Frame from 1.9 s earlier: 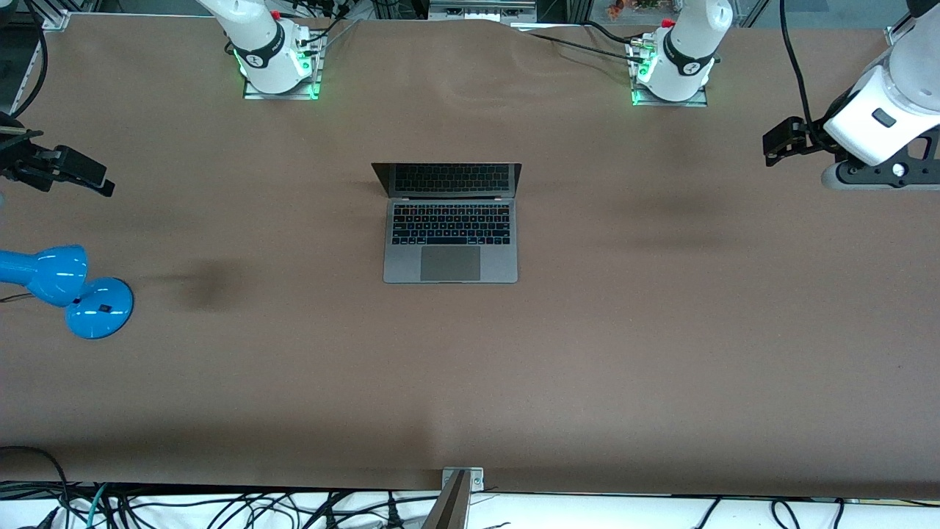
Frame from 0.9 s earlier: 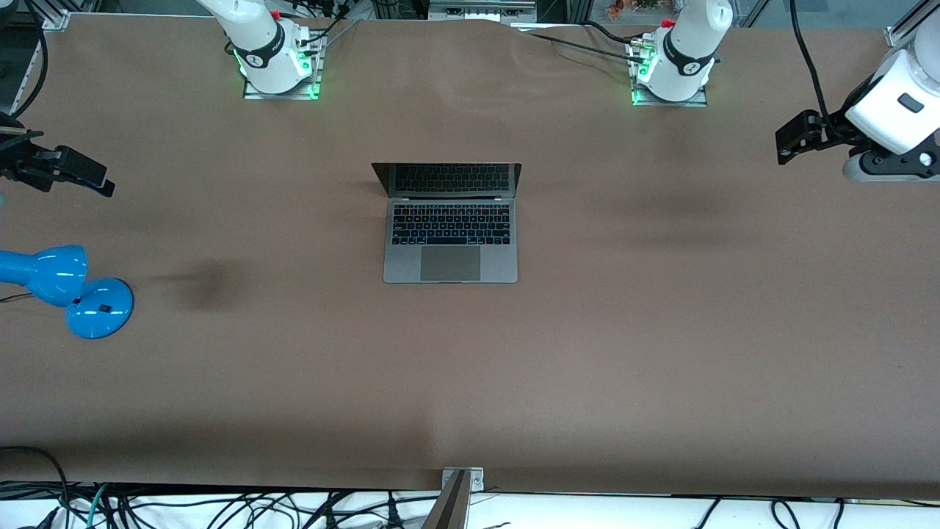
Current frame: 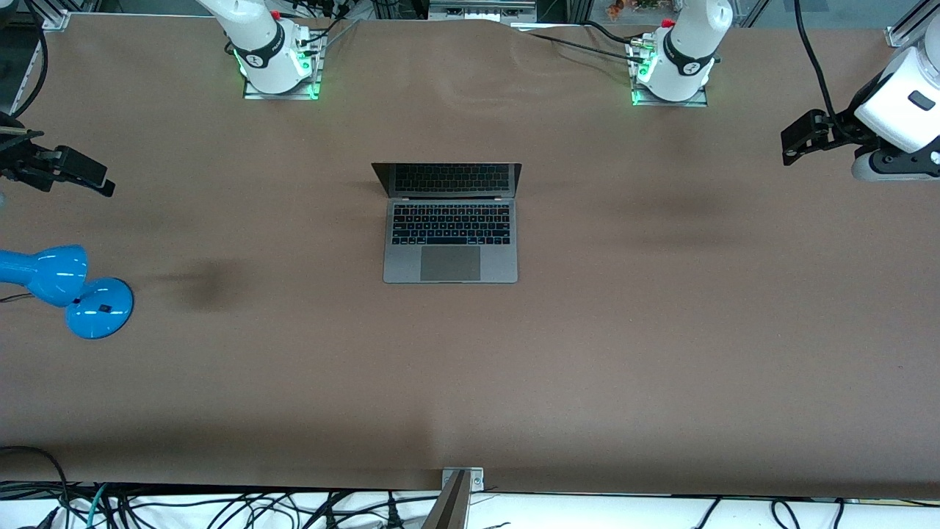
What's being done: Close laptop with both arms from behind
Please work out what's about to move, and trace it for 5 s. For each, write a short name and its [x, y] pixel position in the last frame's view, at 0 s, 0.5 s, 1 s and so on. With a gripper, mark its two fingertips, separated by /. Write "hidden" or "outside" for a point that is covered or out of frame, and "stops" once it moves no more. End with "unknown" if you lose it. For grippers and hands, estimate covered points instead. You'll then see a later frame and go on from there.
robot's left gripper: [787, 159]/[854, 157] [749, 175]/[811, 177] [678, 166]/[738, 169] [587, 124]/[644, 121] [527, 95]/[579, 89] [503, 96]/[541, 93] [512, 82]/[514, 82] [502, 100]/[503, 100] [502, 130]/[502, 130] [507, 167]/[507, 167] [512, 196]/[512, 195]
robot's right gripper: [53, 186]/[110, 191] [53, 186]/[110, 191] [53, 186]/[110, 191] [100, 167]/[155, 167] [202, 142]/[255, 130] [299, 129]/[348, 122] [370, 126]/[396, 123] [385, 139]/[386, 139] [393, 163]/[394, 163] [392, 189]/[393, 189] [391, 207]/[391, 207]

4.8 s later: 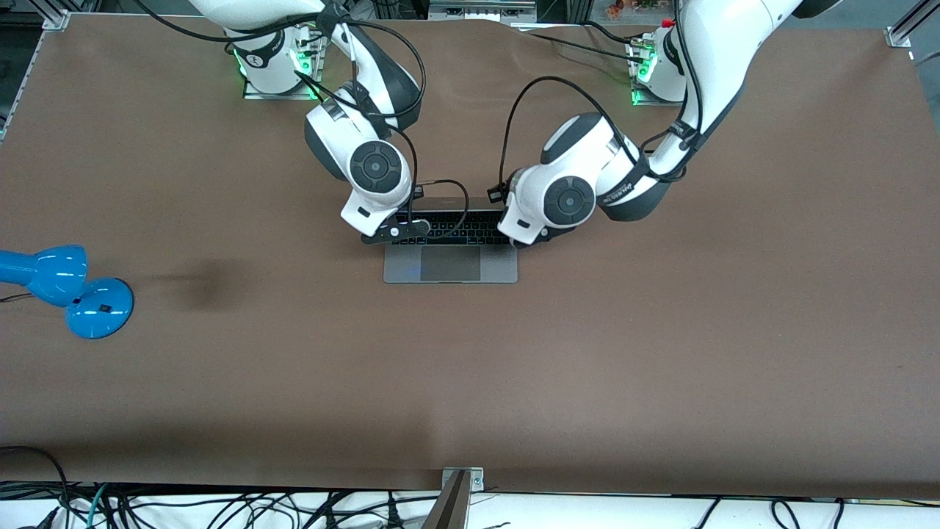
robot's left gripper: [508, 183]/[508, 183] [508, 207]/[508, 207] [503, 228]/[503, 228] [503, 241]/[503, 241] [501, 244]/[502, 244] [491, 258]/[514, 247] [510, 239]/[550, 223] [576, 208]/[625, 197] [671, 178]/[726, 176] [758, 157]/[813, 160] [796, 155]/[853, 158]
robot's right gripper: [392, 200]/[392, 200] [390, 221]/[390, 221] [393, 242]/[393, 242] [395, 254]/[395, 254] [379, 276]/[395, 274] [321, 284]/[364, 284] [236, 281]/[282, 285] [173, 277]/[223, 284] [94, 224]/[146, 235] [59, 183]/[117, 191] [58, 192]/[115, 200]

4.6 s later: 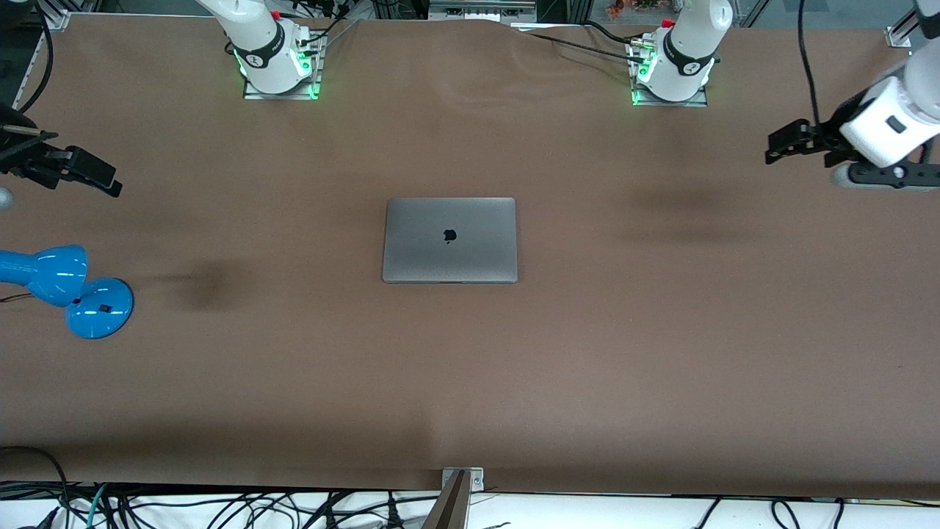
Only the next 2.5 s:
robot's left gripper: [769, 158]/[824, 160] [796, 154]/[853, 157] [811, 141]/[872, 144] [806, 138]/[867, 141] [795, 135]/[856, 139] unknown

